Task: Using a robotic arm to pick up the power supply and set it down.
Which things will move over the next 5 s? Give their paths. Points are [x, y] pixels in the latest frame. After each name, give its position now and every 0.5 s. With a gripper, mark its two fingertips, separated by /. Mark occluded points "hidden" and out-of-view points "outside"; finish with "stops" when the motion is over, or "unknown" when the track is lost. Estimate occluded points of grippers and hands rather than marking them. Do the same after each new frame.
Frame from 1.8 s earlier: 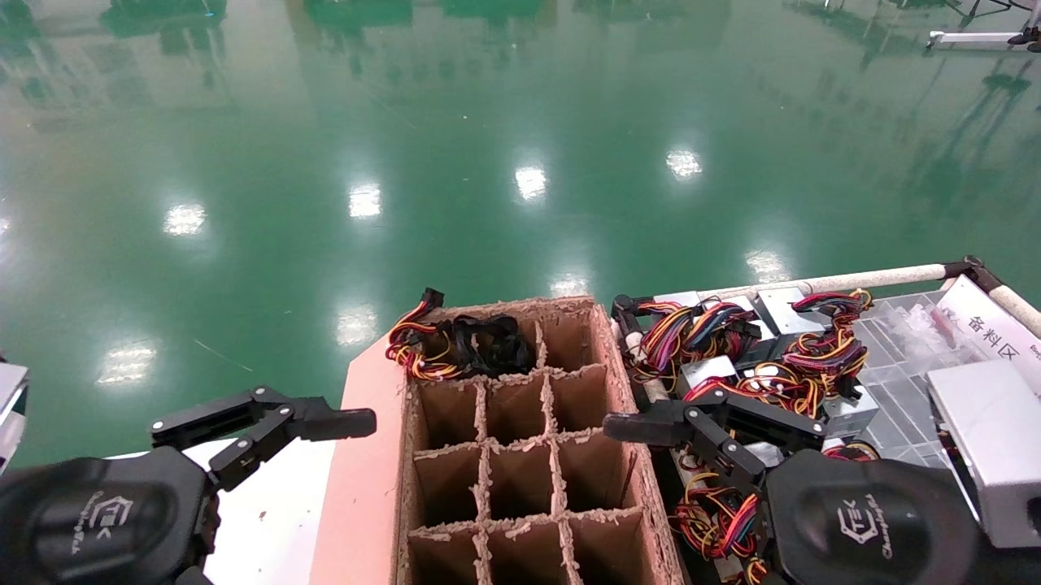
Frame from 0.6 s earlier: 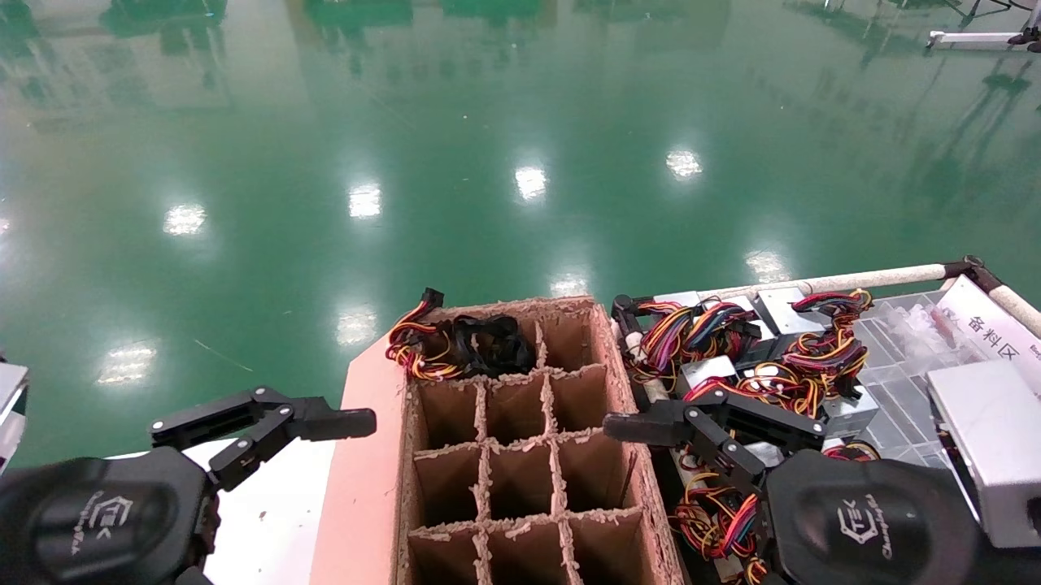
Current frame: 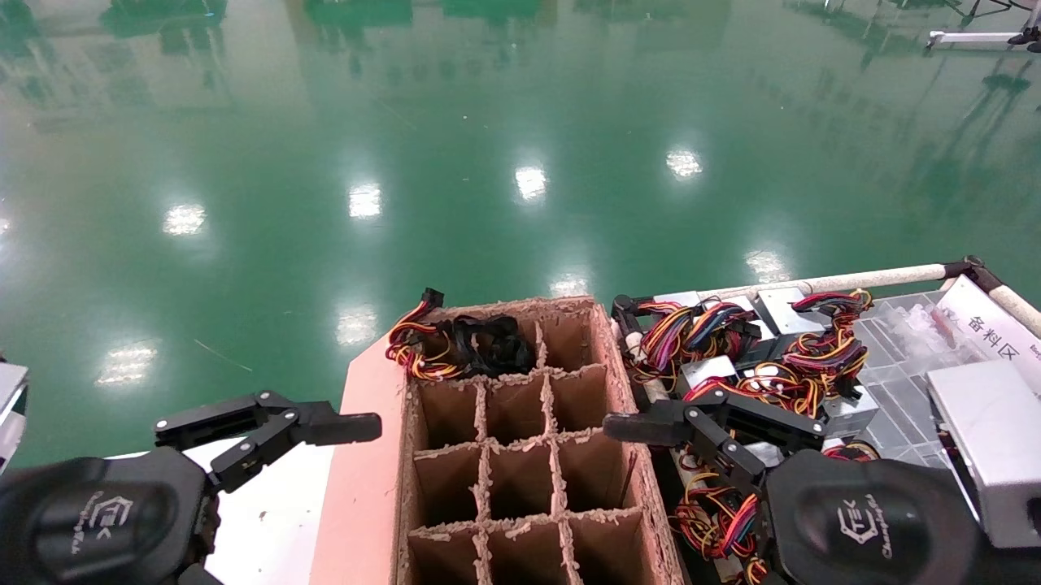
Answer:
robot's left gripper: outside/[374, 425] [386, 575]/[387, 442] [401, 530]/[400, 473] [404, 507]/[403, 493] [403, 512]/[403, 489] [397, 546]/[397, 461] outside/[381, 433] outside/[372, 423] stops
robot's right gripper: outside/[614, 465] outside/[614, 465] outside/[614, 465] outside/[616, 455] [575, 473]/[591, 383] [512, 432]/[522, 359] [466, 426]/[467, 356] [455, 406]/[459, 341] [439, 391]/[446, 341] [430, 382]/[434, 357] [427, 364]/[428, 358]

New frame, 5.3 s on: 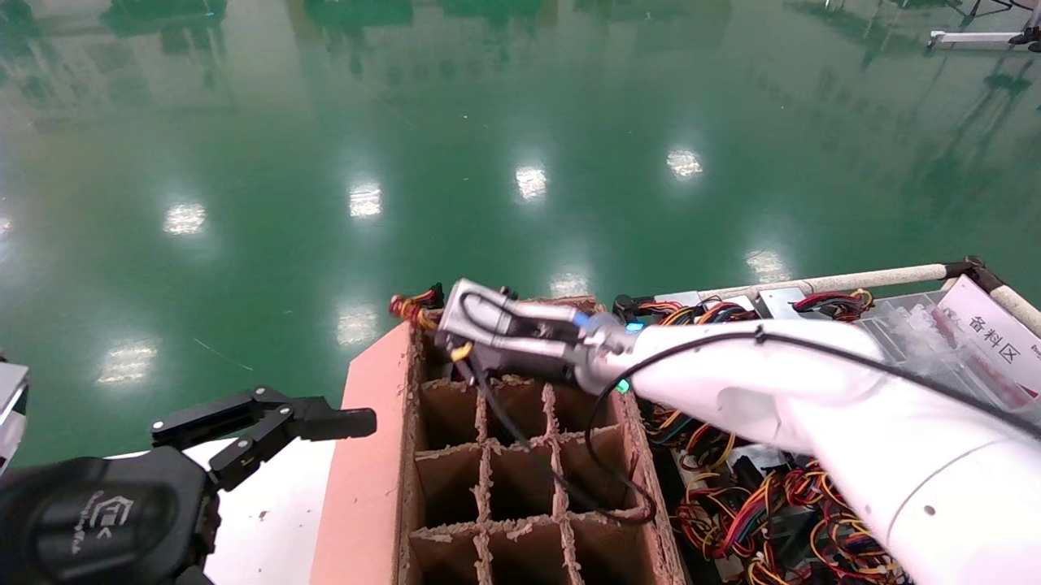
grey power supply with coloured cables: [442, 333] [473, 244] [600, 224] [793, 250] [898, 299] [944, 364] [955, 413] [919, 427] [899, 430] [900, 440] [905, 454]
robot's right gripper: [427, 334]/[429, 329] [458, 188]/[461, 184] [605, 43]/[608, 37] [863, 91]/[867, 83] outside outside outside [993, 323]/[997, 318] [963, 342]/[966, 338] [962, 361]/[966, 358] [1009, 385]/[1013, 382]

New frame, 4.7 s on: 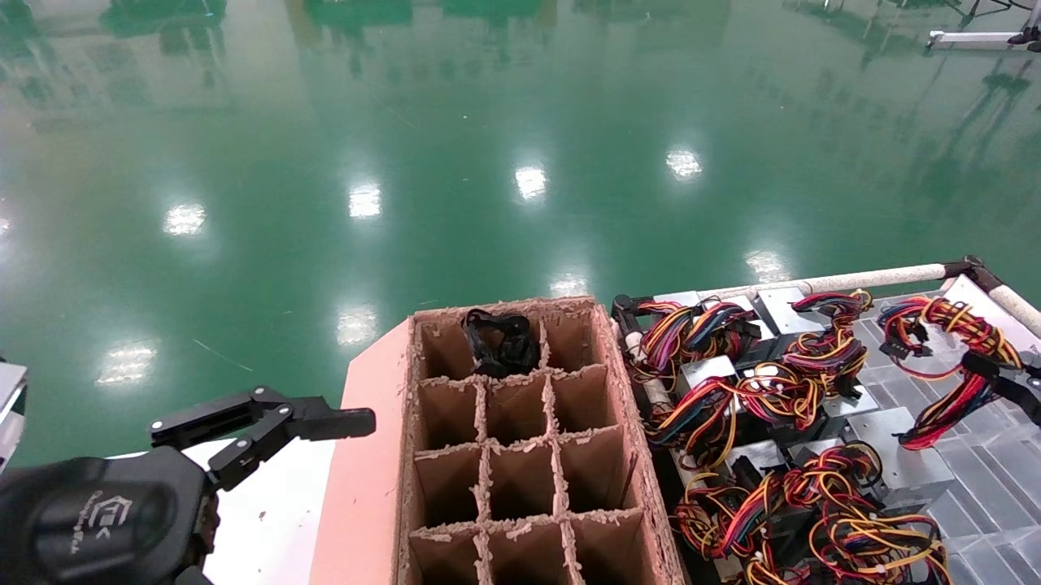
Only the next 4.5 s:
grey power supply with coloured cables: [901, 444] [908, 462] [911, 465] [914, 468] [902, 463] stops
robot's right gripper: [975, 367]/[979, 364] [1032, 401]/[1036, 398] outside outside outside [986, 375]/[1029, 350] [848, 384]/[881, 339] [747, 426]/[762, 353] [665, 525]/[668, 407] outside/[612, 469]

